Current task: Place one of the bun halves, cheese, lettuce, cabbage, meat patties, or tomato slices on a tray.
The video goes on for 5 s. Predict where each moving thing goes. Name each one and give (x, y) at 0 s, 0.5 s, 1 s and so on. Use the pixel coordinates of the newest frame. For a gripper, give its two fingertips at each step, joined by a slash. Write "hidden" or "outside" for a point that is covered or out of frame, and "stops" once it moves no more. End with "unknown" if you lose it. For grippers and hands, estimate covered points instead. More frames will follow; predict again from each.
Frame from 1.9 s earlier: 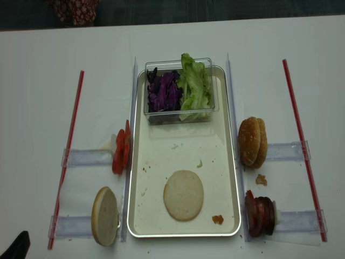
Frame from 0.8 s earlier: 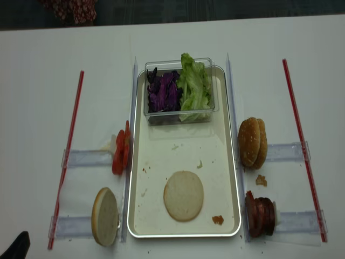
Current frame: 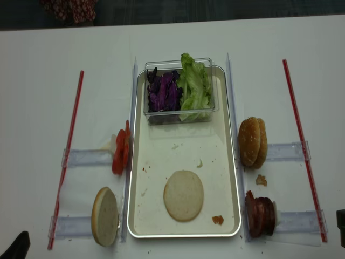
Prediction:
right gripper: outside outside outside (322, 152)/(344, 148) (309, 110)/(341, 106) (295, 75)/(325, 72) (282, 52)/(309, 48) (277, 48)/(302, 46) (262, 51)/(284, 48) (230, 62)/(251, 58) (203, 77)/(222, 72)

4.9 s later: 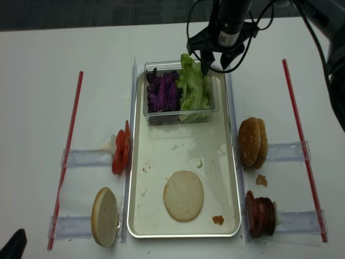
long green lettuce leaf: (196, 88) (196, 88) (196, 88) (195, 89) (195, 89) (195, 83) (195, 73) (192, 58) (187, 49) (197, 70) (213, 115)
right gripper: (204, 76)/(224, 70) (199, 81)/(216, 76) (194, 86)/(209, 82) (195, 89)/(207, 86) (199, 89)/(203, 88) (202, 82)/(204, 81) (202, 70)/(205, 70) (199, 56)/(202, 56) (195, 50)/(198, 49) (205, 70)/(208, 70) (220, 116)/(223, 115)

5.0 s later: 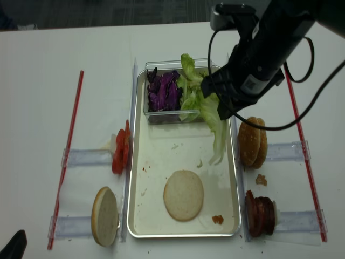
long green lettuce leaf: (214, 119) (224, 163) (209, 163) (191, 181) (183, 190) (182, 196) (182, 198) (182, 197) (182, 196) (184, 193) (185, 190)
right gripper: (221, 120)/(224, 119) (234, 168)/(237, 167) (217, 169)/(220, 168) (199, 184)/(202, 184) (190, 188)/(193, 188) (186, 191)/(189, 191) (185, 193)/(188, 192) (185, 192)/(188, 191) (185, 191)/(188, 190) (181, 193)/(194, 187) (179, 195)/(197, 183)

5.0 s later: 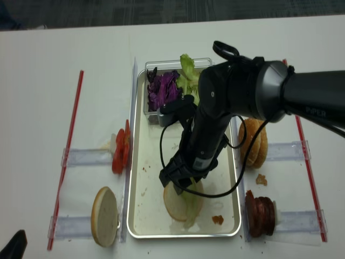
right gripper: (178, 195)/(197, 183) (175, 185)/(194, 173) (177, 165)/(196, 152) (175, 159)/(195, 146) (200, 127)/(221, 119) (250, 91)/(271, 89) (280, 95)/(303, 94) (296, 116)/(320, 115) (312, 137)/(338, 137) (327, 175)/(344, 177) (341, 225)/(344, 229)

